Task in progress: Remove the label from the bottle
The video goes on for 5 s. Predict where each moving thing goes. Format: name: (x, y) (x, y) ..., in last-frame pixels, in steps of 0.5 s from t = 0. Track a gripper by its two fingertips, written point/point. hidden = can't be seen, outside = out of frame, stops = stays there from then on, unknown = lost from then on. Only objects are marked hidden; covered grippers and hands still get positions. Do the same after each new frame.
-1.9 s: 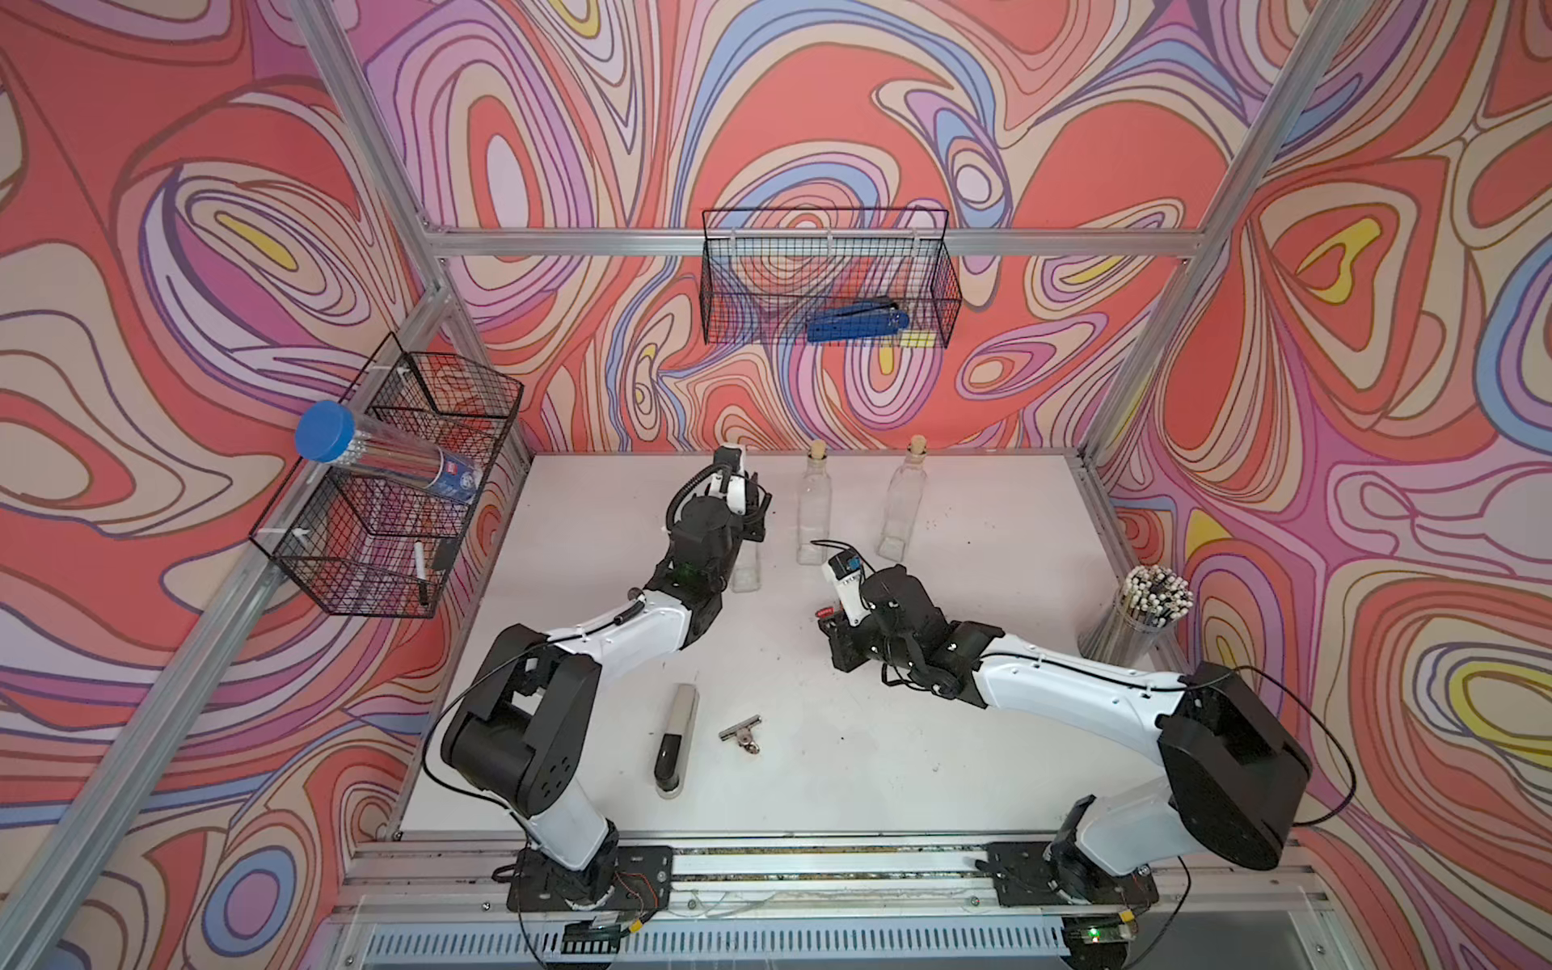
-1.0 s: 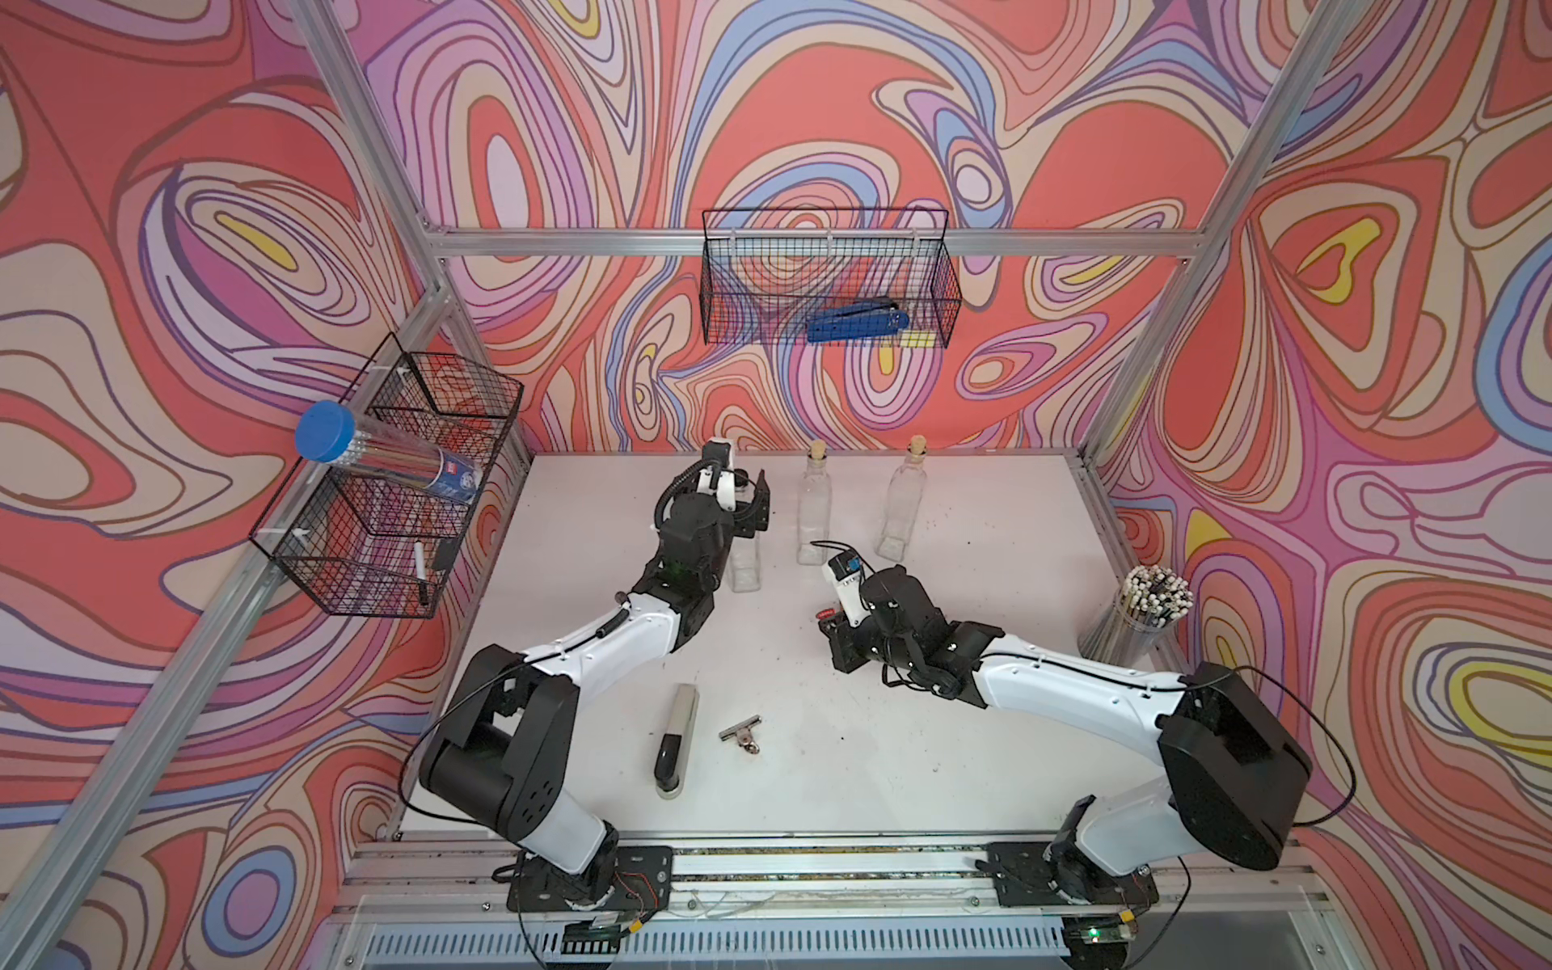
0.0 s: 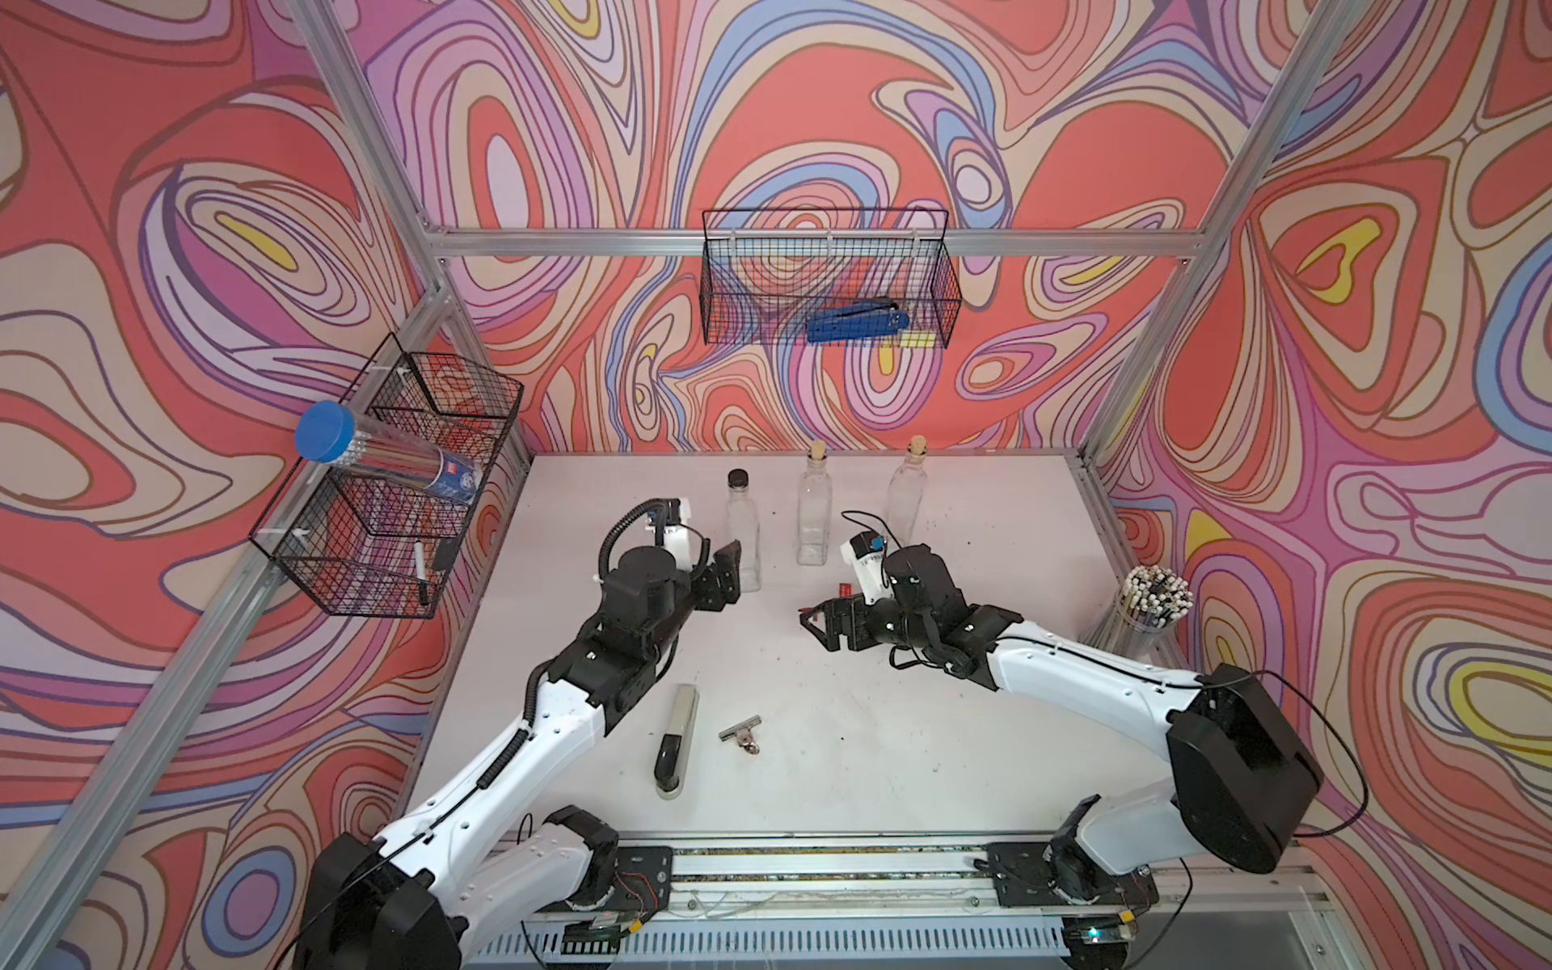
robot's left gripper: (688, 542)/(739, 544) (730, 604)/(776, 611) (742, 621)/(785, 629) (756, 612)/(794, 621) (769, 603)/(803, 611) (779, 599)/(802, 604) (786, 597)/(798, 600) (794, 599)/(795, 599) (797, 602)/(797, 602) (793, 603)/(815, 607) (795, 615)/(821, 622)
robot's right gripper: (802, 619)/(843, 609) (797, 593)/(831, 598) stops

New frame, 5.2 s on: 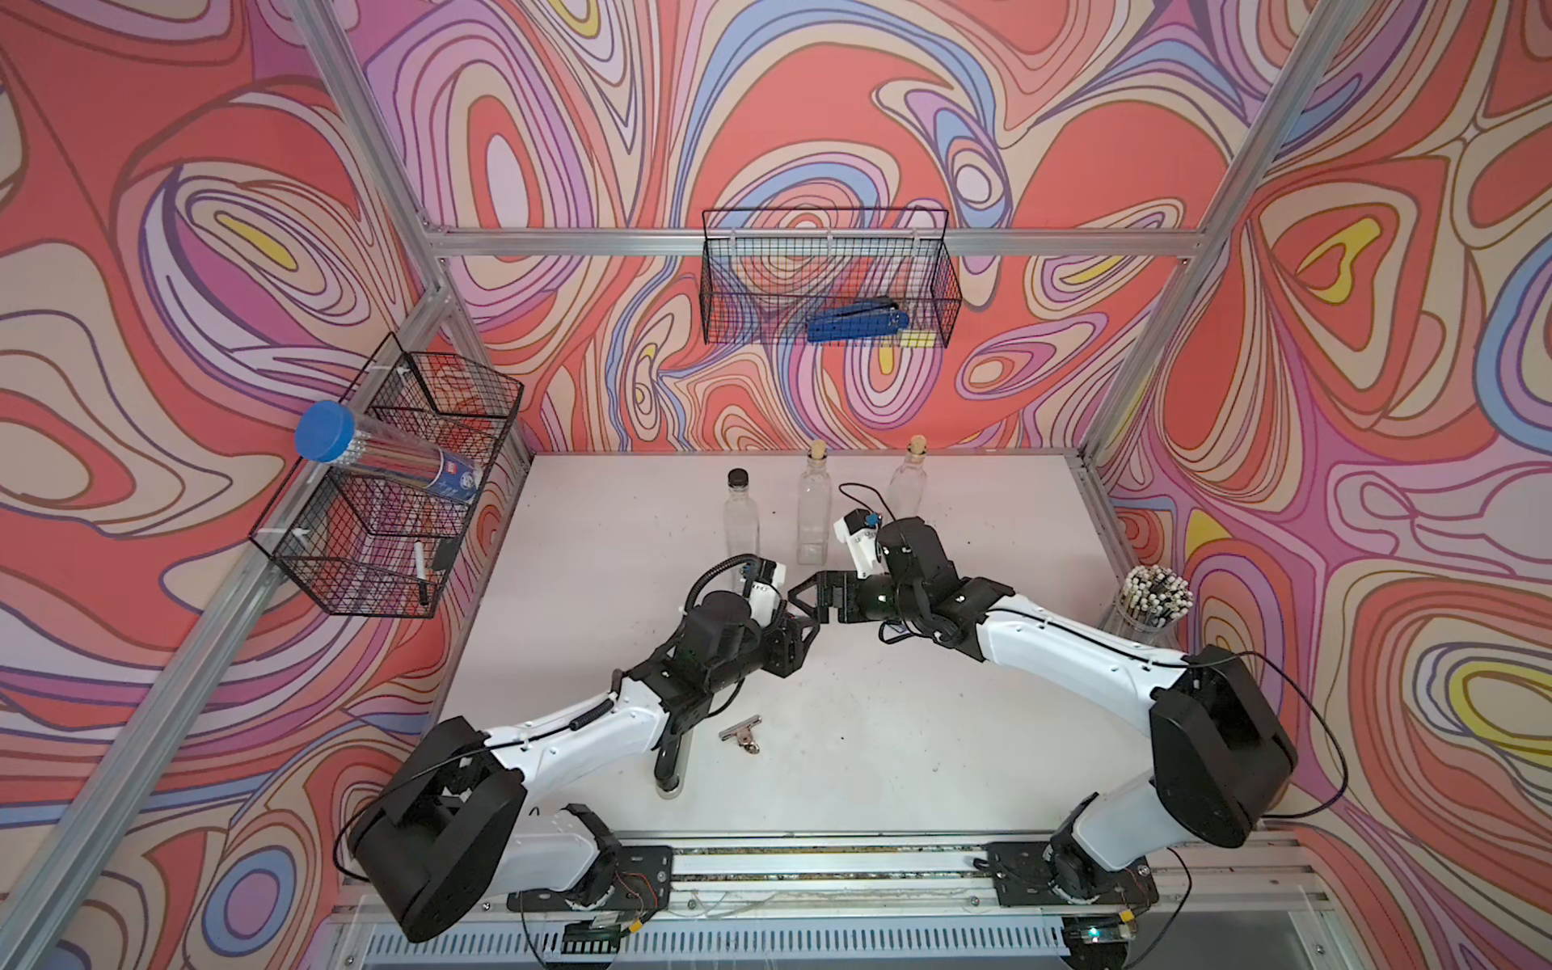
small red label: (791, 597) (817, 609) (810, 609) (841, 619) (861, 633) stops
robot's left gripper: (793, 616)/(820, 625) (787, 610)/(819, 625) (781, 604)/(816, 615) (764, 603)/(798, 607) (743, 591)/(786, 597) (663, 574)/(727, 573) (633, 582)/(699, 579) (599, 577)/(666, 573) (572, 600)/(635, 590) (585, 596)/(645, 589) (593, 599)/(655, 596)
robot's right gripper: (790, 595)/(831, 594) (828, 608)/(872, 606) (812, 605)/(853, 602) (816, 603)/(855, 600) (837, 601)/(891, 597) (909, 576)/(974, 576) (981, 559)/(1044, 572) stops

